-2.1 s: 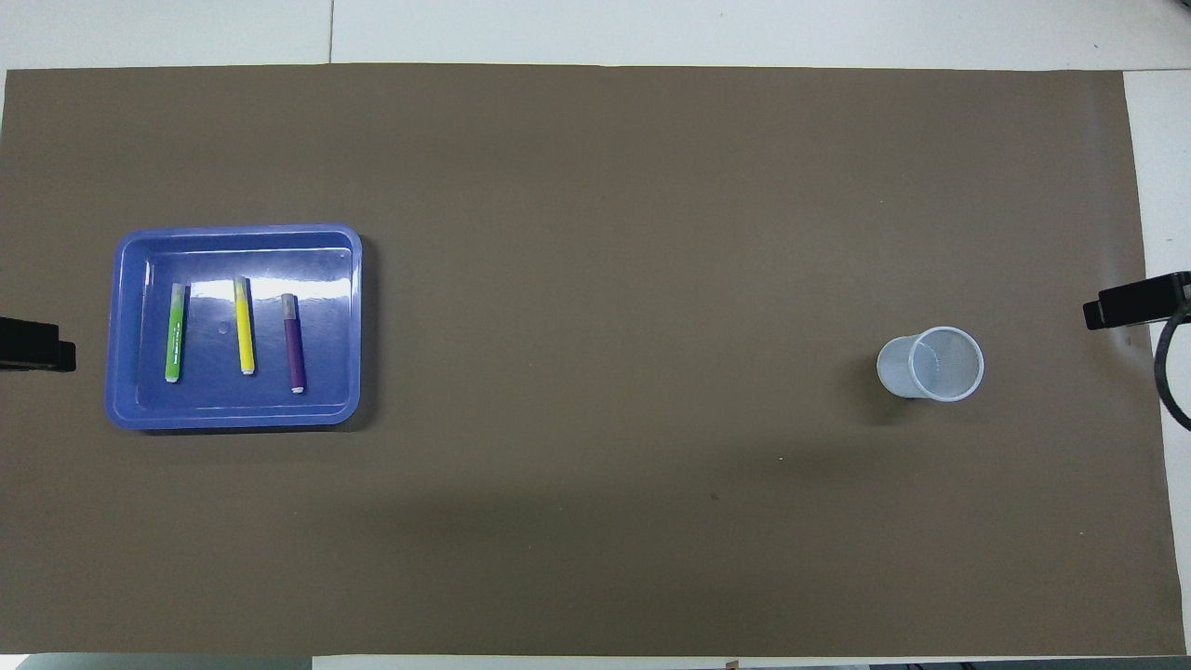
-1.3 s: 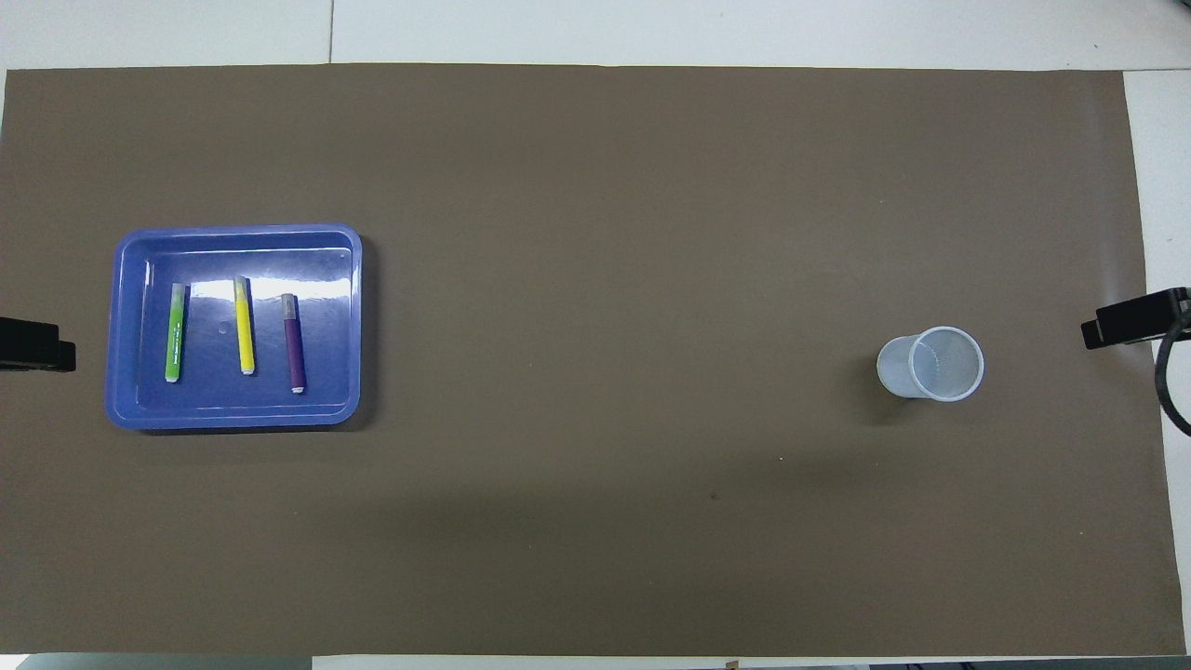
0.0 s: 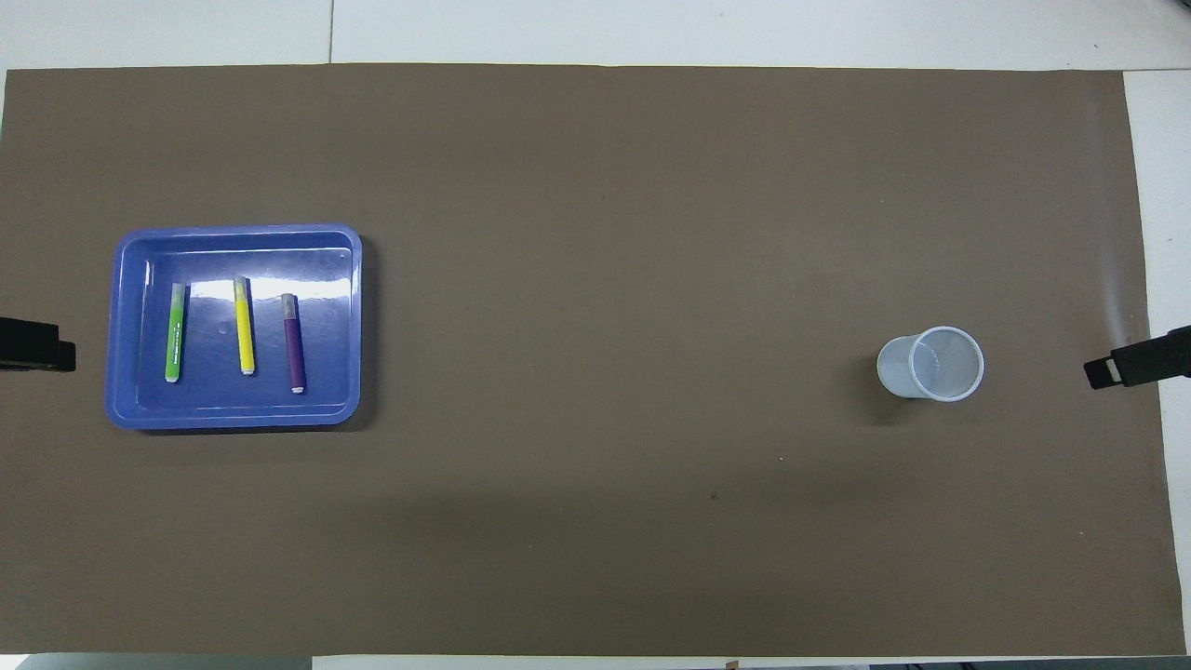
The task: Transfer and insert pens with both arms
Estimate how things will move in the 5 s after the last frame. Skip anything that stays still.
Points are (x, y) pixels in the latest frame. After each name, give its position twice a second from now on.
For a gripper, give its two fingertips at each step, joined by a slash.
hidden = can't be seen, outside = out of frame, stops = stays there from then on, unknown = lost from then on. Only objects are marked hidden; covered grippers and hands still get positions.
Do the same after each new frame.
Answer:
robot's left gripper: (59, 356)/outside (59, 356)/outside (59, 356)/outside (59, 356)/outside (53, 363)/outside (43, 372)/outside (46, 375)/outside (48, 387)/outside (106, 362)/(12, 373) (153, 345)/(76, 344) (196, 332)/(130, 324)
robot's right gripper: (1188, 357)/(1102, 376) (1163, 370)/(1081, 393) (1031, 378)/(959, 388) (960, 406)/(896, 391) (921, 403)/(858, 380) (912, 402)/(849, 379) (891, 398)/(830, 374) (872, 397)/(811, 374) (843, 390)/(786, 364) (777, 373)/(721, 342) (769, 377)/(712, 345)

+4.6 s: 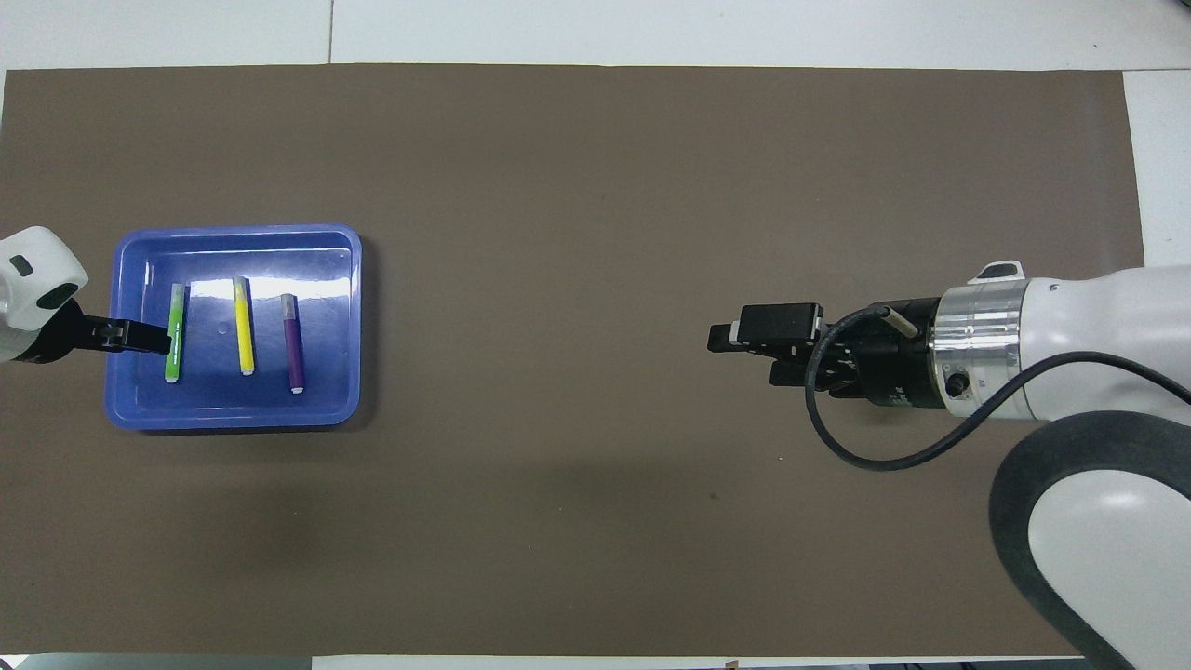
green pen: (175, 331) (175, 331) (176, 332) (181, 333) (179, 332) (164, 327) (229, 336) (376, 353) (478, 391) (515, 395) (519, 395)
robot's left gripper: (159, 343)/(85, 339) (205, 332)/(143, 323) (205, 330)/(157, 322) (194, 329)/(169, 325) (185, 326)/(174, 325) (157, 316)/(145, 317) (232, 324)/(219, 332) (379, 342)/(370, 356) (479, 381)/(474, 397) (516, 383)/(513, 399) (519, 383)/(516, 399)
robot's right gripper: (773, 373)/(717, 341) (764, 379)/(707, 348) (761, 379)/(704, 349) (761, 380)/(703, 349) (761, 380)/(704, 349) (747, 383)/(694, 344) (708, 401)/(656, 358) (673, 407)/(619, 360) (613, 422)/(556, 374) (593, 442)/(536, 405) (584, 424)/(545, 398)

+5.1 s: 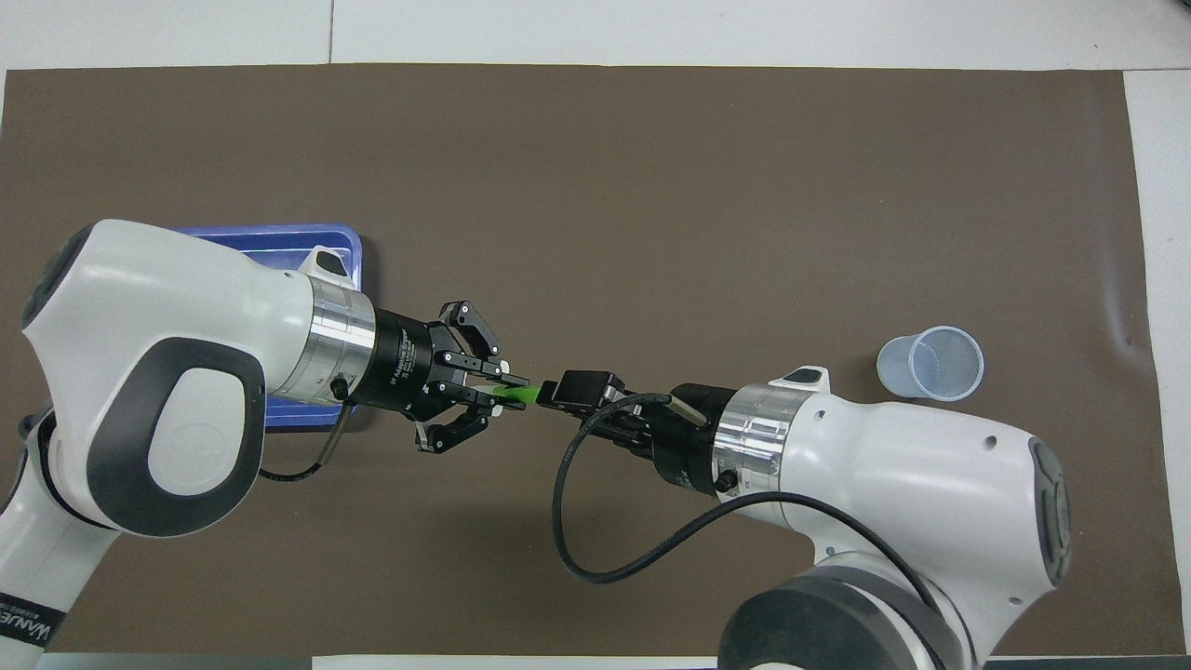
green pen: (519, 395) (521, 395) (522, 394) (524, 393) (525, 393) (564, 387) (687, 369) (835, 349) (930, 326) (958, 326) (953, 345)
robot's left gripper: (519, 383)/(517, 400) (520, 384)/(517, 400) (520, 384)/(517, 400) (521, 383)/(518, 400) (520, 383)/(518, 399) (517, 354)/(505, 426) (460, 330)/(435, 416) (312, 321)/(261, 379) (238, 338)/(168, 356) (240, 329)/(169, 333) (234, 321)/(167, 327)
robot's right gripper: (585, 422)/(546, 396) (580, 413)/(551, 394) (582, 400)/(553, 381) (576, 403)/(550, 385) (565, 400)/(554, 393) (570, 399)/(559, 392) (731, 361)/(720, 358) (861, 345)/(849, 349) (996, 308)/(982, 316) (991, 309)/(979, 318) (990, 336)/(978, 344)

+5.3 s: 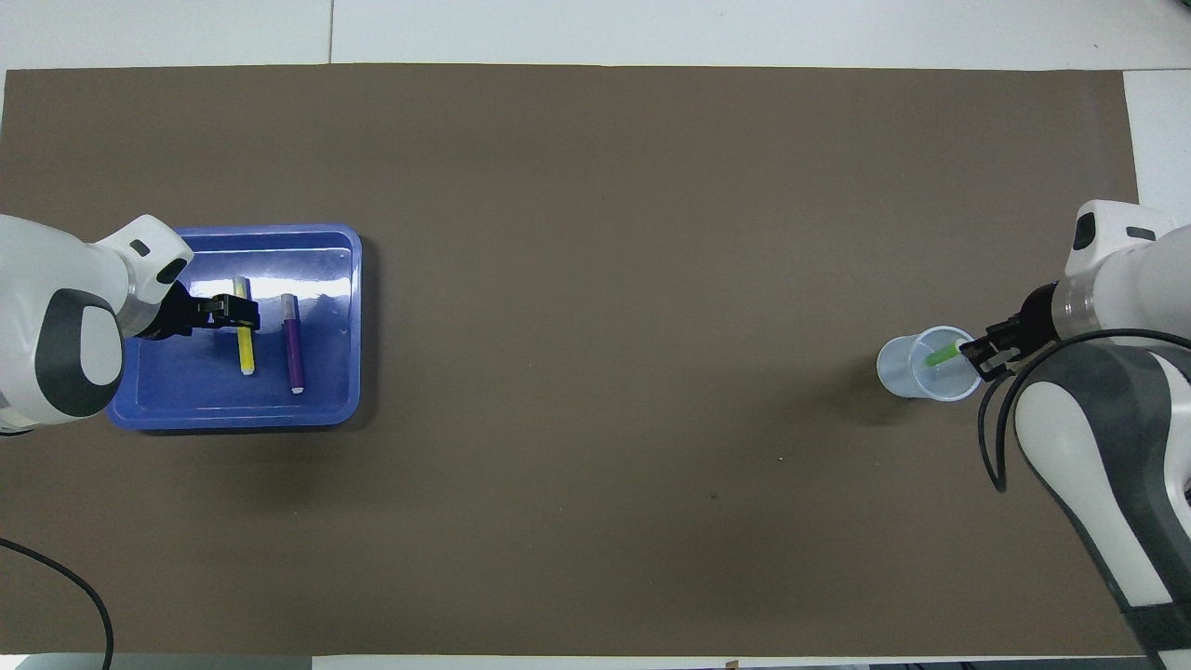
green pen: (944, 354) (921, 369) (925, 367) hidden (930, 360) (930, 357) hidden hidden hidden hidden hidden
yellow pen: (244, 326) (244, 326) (243, 326) (239, 326) (228, 321) (252, 322) (336, 339) (448, 371) (522, 386) (545, 387) (548, 387)
robot's left gripper: (251, 319)/(187, 326) (258, 324)/(209, 329) (251, 326)/(223, 329) (244, 328)/(233, 329) (226, 320)/(213, 322) (251, 316)/(239, 324) (335, 325)/(327, 339) (458, 366)/(453, 382) (530, 377)/(527, 394) (550, 376)/(548, 394) (552, 377)/(550, 394)
robot's right gripper: (992, 338)/(971, 353) (1034, 314)/(966, 360) (922, 328)/(861, 343) (815, 356)/(754, 333) (785, 344)/(739, 297) (721, 346)/(674, 293) (694, 344)/(648, 286) (670, 343)/(628, 279) (629, 360)/(581, 304) (616, 404)/(554, 370) (600, 401)/(561, 383)

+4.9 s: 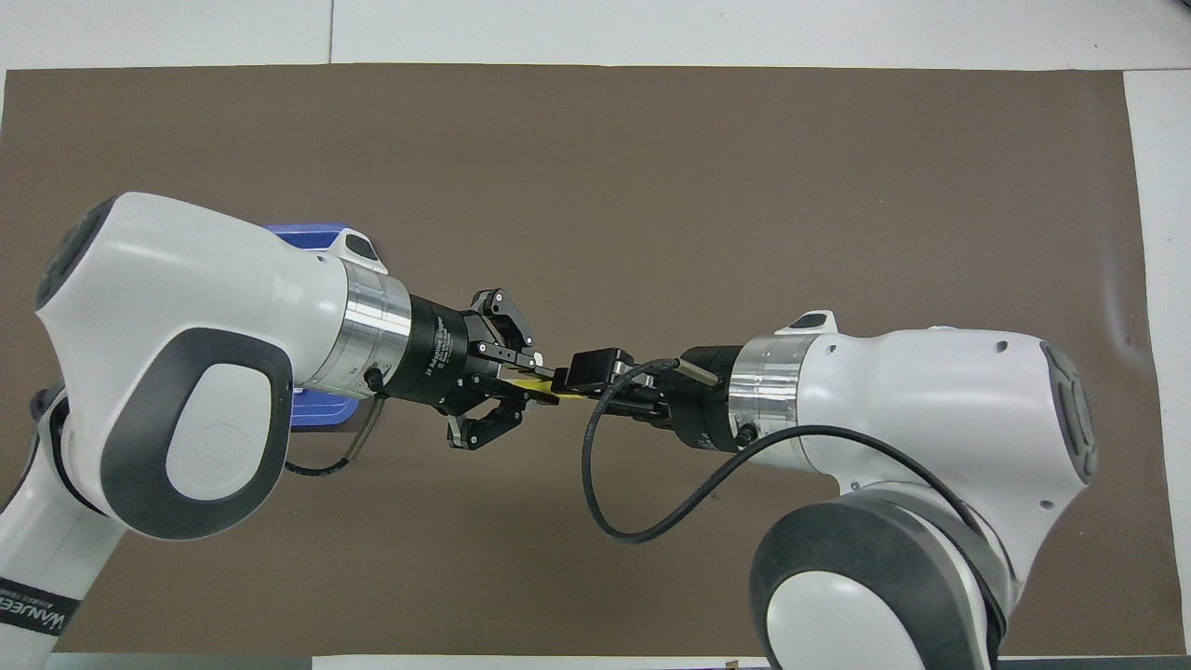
yellow pen: (547, 387) (551, 387) (593, 385) (815, 359) (957, 350) (975, 358) (956, 361) (938, 363) (940, 363) (940, 363) hidden
robot's left gripper: (552, 377)/(550, 394) (555, 378)/(553, 395) (551, 343)/(541, 416) (499, 313)/(480, 405) (380, 299)/(343, 376) (298, 321)/(236, 367) (300, 329)/(233, 344) (316, 324)/(252, 335) (321, 328)/(271, 336) (305, 328)/(285, 331) (301, 329)/(290, 330)
robot's right gripper: (604, 402)/(559, 382) (585, 393)/(572, 387) (616, 390)/(603, 385) (884, 345)/(869, 349) (990, 341)/(976, 350) (1001, 350)/(988, 360) (983, 352)/(971, 361) (1008, 336)/(960, 373) (1066, 313)/(996, 362) (1002, 359)/(936, 387) (896, 380)/(839, 369)

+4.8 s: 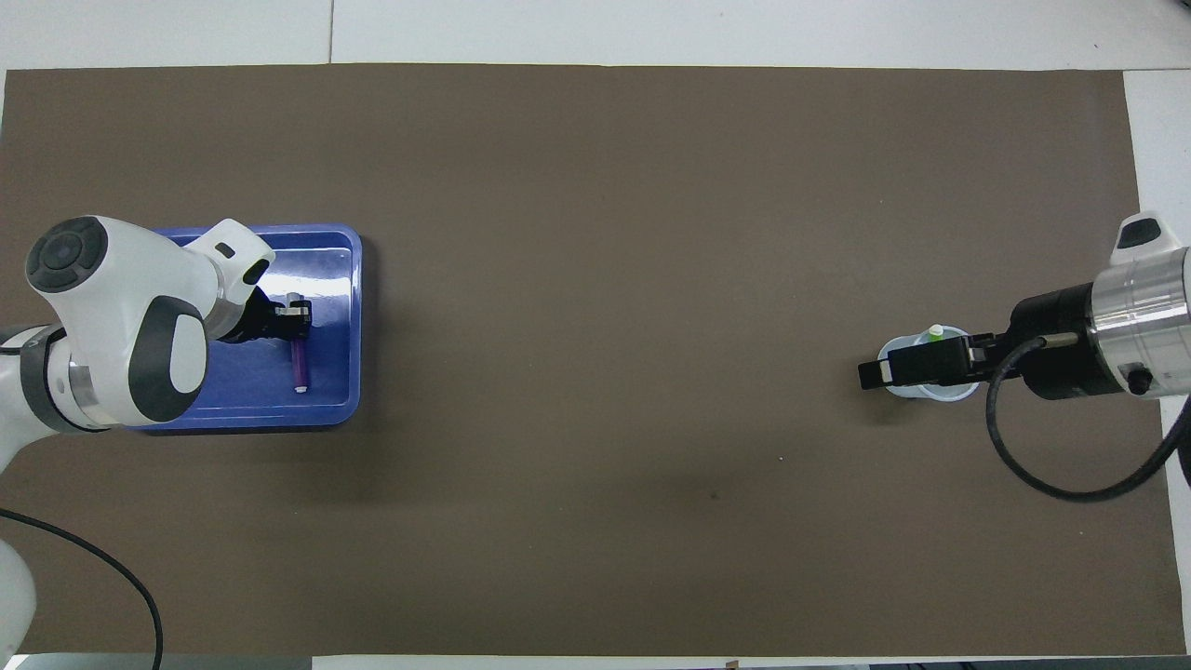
purple pen: (298, 342) (298, 345) (345, 362) (405, 379) (510, 396) (531, 391) (536, 391) (556, 390) (711, 384) (944, 354) (957, 364)
robot's left gripper: (300, 328)/(289, 330) (288, 326)/(276, 329) (304, 348)/(292, 357) (394, 363)/(387, 378) (505, 387)/(502, 403) (520, 380)/(518, 398) (523, 378)/(521, 395) (528, 381)/(526, 399) (513, 339)/(500, 427) (488, 332)/(458, 420) (422, 320)/(379, 399)
robot's right gripper: (931, 375)/(869, 380) (828, 384)/(768, 362) (772, 377)/(716, 340) (683, 362)/(632, 309) (611, 382)/(560, 335) (589, 395)/(544, 364) (574, 397)/(548, 382) (575, 401)/(563, 395) (732, 386)/(717, 384) (979, 349)/(964, 356) (985, 359)/(972, 365)

